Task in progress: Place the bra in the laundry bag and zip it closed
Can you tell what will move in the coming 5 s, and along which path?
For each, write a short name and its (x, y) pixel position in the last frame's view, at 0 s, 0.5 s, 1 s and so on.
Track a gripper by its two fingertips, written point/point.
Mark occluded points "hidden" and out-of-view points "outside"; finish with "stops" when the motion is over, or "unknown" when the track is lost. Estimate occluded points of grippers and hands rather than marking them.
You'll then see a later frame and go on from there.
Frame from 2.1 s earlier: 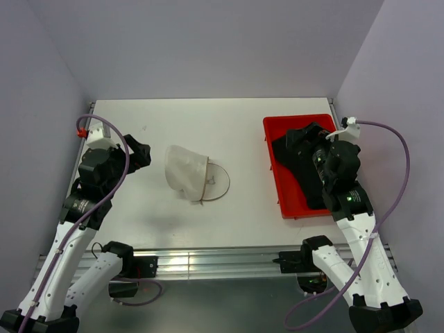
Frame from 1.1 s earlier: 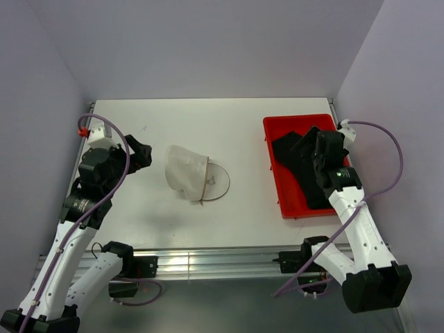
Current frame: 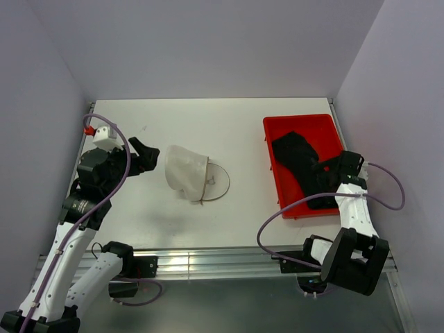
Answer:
black bra: (304, 169) (304, 170) (305, 171) (306, 170) (309, 159) (341, 119) (312, 80) (251, 98) (214, 120) (220, 152) (224, 160)
white mesh laundry bag: (194, 174) (194, 174) (194, 174) (194, 174) (194, 174) (194, 174) (194, 174) (181, 173) (151, 168) (145, 176) (144, 176)
robot's left gripper: (136, 154)/(158, 150) (138, 155)/(159, 151) (139, 156)/(161, 152) (141, 156)/(162, 152) (143, 156)/(163, 152) (148, 161)/(169, 156) (159, 158)/(173, 154) (158, 160)/(158, 160) (120, 154)/(121, 153) (112, 166)/(134, 154) (111, 149)/(133, 136)
robot's right gripper: (312, 172)/(321, 193) (305, 176)/(308, 198) (307, 177)/(305, 199) (313, 179)/(312, 197) (321, 177)/(321, 177) (346, 128)/(346, 128) (319, 90)/(319, 90) (250, 98)/(250, 98) (224, 122)/(224, 122) (238, 158)/(238, 158) (255, 166)/(255, 166)

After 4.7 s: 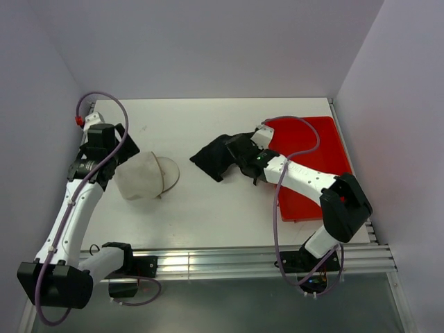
black bra: (222, 155) (225, 165) (214, 169) (213, 167) (210, 168) (206, 170) stops
robot's left gripper: (110, 159)/(132, 146) (115, 147)/(137, 135) (130, 149)/(151, 139) (135, 152)/(156, 142) (136, 153)/(157, 143) (138, 152)/(158, 143) (141, 154)/(160, 145) (152, 155)/(167, 148) (187, 171)/(197, 169) (187, 177)/(195, 175) (189, 179)/(189, 179)
robot's right gripper: (248, 159)/(248, 159) (262, 166)/(262, 166) (242, 161)/(244, 161) (219, 169)/(231, 165) (206, 173)/(218, 168) (193, 180)/(205, 175) (185, 190)/(195, 184) (195, 170)/(208, 165) (225, 168)/(237, 170) (218, 166)/(230, 169) (215, 167)/(228, 171)

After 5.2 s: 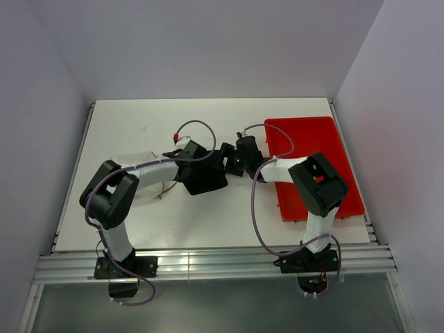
black bra: (203, 171) (203, 168) (204, 167) (205, 168) (206, 165) (217, 159) (226, 163) (226, 166) (227, 167) (232, 165) (232, 159)
white mesh laundry bag: (144, 176) (144, 176) (144, 176) (144, 176) (144, 176) (144, 176) (144, 176) (148, 175) (154, 172) (169, 172) (182, 172)
robot's left gripper: (189, 177)/(189, 177) (190, 175)/(190, 175) (192, 175)/(192, 175) (196, 180)/(196, 180) (179, 168)/(188, 166) (158, 165)/(170, 165) (153, 163)/(164, 163) (151, 163)/(159, 165) (157, 161)/(157, 161) (170, 155)/(170, 155) (182, 159)/(182, 159)
robot's right gripper: (211, 166)/(225, 170) (206, 164)/(217, 169) (202, 161)/(210, 168) (205, 163)/(206, 164) (210, 160)/(210, 161) (217, 155)/(217, 156) (227, 159)/(227, 159) (227, 163)/(228, 163) (227, 165)/(228, 165) (229, 162)/(230, 163) (237, 150)/(238, 151)

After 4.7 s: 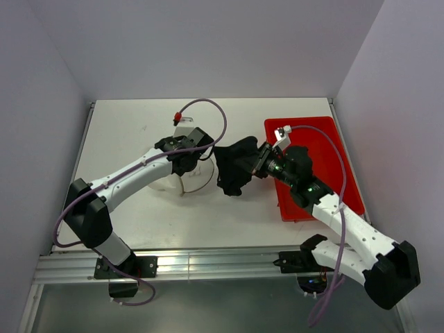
black bra: (234, 164) (229, 155) (221, 166) (215, 175) (216, 174) (219, 169) (222, 165) (223, 167) (223, 171) (224, 173) (233, 166)
white mesh laundry bag: (178, 172) (186, 171) (193, 172) (199, 172) (202, 173) (203, 172) (203, 172) (200, 174) (197, 179) (197, 184) (205, 181)
robot's left gripper: (174, 160)/(174, 160) (187, 158)/(187, 158) (196, 159)/(196, 159) (209, 158)/(209, 158) (218, 169)/(218, 169) (218, 176)/(218, 176) (224, 183)/(224, 183) (231, 170)/(231, 170) (223, 163)/(223, 163) (222, 163)/(222, 163) (222, 148)/(222, 148)
robot's right gripper: (235, 160)/(236, 161) (232, 148)/(233, 148) (213, 162)/(214, 163) (208, 171)/(209, 171) (204, 166)/(204, 167) (212, 157)/(212, 158) (214, 155)/(214, 155) (214, 162)/(214, 163) (203, 171)/(203, 172) (203, 174)/(202, 174) (218, 167)/(218, 167)

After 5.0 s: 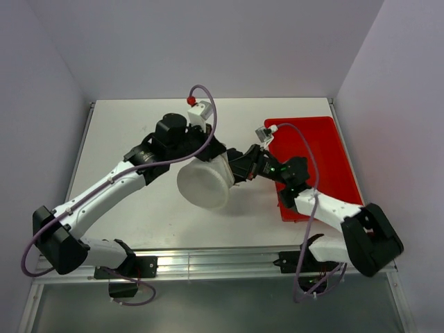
black bra: (234, 165) (248, 162) (253, 166) (248, 180) (244, 188) (242, 188) (241, 189) (238, 188) (230, 184) (232, 175) (239, 181)
white mesh laundry bag: (206, 180) (230, 177) (241, 182) (241, 191) (240, 195) (240, 193) (238, 193) (235, 191) (235, 185) (223, 181) (232, 182)
robot's left gripper: (225, 148)/(225, 148) (245, 144)/(245, 144) (235, 171)/(235, 171) (236, 187)/(236, 187) (231, 195)/(231, 195) (231, 195)/(231, 195) (231, 194)/(231, 194) (223, 193)/(223, 193) (208, 190)/(208, 190) (219, 169)/(219, 169) (232, 181)/(232, 181)
robot's right gripper: (220, 166)/(219, 166) (235, 164)/(236, 164) (246, 169)/(247, 169) (243, 183)/(244, 182) (231, 182)/(247, 179) (243, 174)/(262, 173) (251, 186)/(260, 185) (257, 182)/(257, 182) (266, 174)/(266, 174) (253, 169)/(253, 169) (250, 166)/(250, 166)

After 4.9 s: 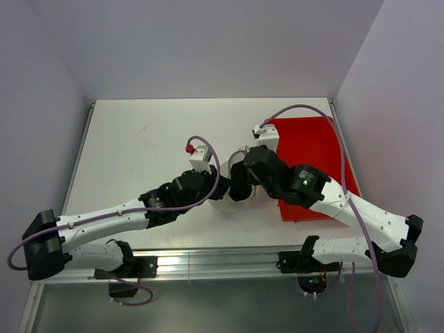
black bra: (240, 181) (235, 184) (228, 189) (223, 191) (221, 192) hidden hidden hidden hidden hidden hidden
white mesh laundry bag: (232, 182) (226, 185) (227, 190) (225, 190) (222, 191) (220, 193) stops
robot's left gripper: (231, 180)/(231, 180) (221, 178)/(221, 178) (216, 186)/(216, 186) (217, 186)/(217, 186) (201, 193)/(201, 193) (203, 199)/(203, 199) stops
robot's right gripper: (251, 167)/(251, 167) (245, 171)/(245, 171) (232, 178)/(232, 178) (210, 184)/(225, 180) (231, 177)/(248, 177) (233, 201)/(245, 205) (229, 198)/(238, 203) stops

